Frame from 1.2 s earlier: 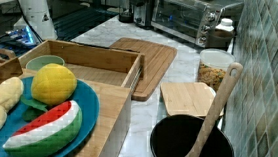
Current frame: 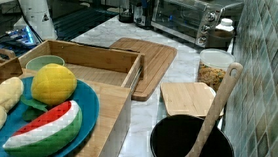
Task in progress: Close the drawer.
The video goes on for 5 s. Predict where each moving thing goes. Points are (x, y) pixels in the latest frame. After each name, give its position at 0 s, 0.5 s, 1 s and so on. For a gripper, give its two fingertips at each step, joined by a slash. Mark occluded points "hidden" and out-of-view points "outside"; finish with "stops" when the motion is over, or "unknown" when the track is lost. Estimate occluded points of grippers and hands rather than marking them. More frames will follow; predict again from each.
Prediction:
wooden drawer: (79, 71) (79, 71) (79, 71) (79, 71) (79, 72) (78, 72) (78, 73) (65, 88) (51, 104) (46, 111) (45, 112)
black robot gripper: (143, 20)/(145, 19) (138, 26)/(140, 25) (131, 34)/(133, 32) (121, 42)/(122, 41) (114, 47)/(116, 45) (108, 50)/(110, 48) (103, 52)/(104, 51) (92, 65)/(94, 64) (82, 78)/(84, 77) (77, 84)/(79, 82) (76, 85)/(78, 83)

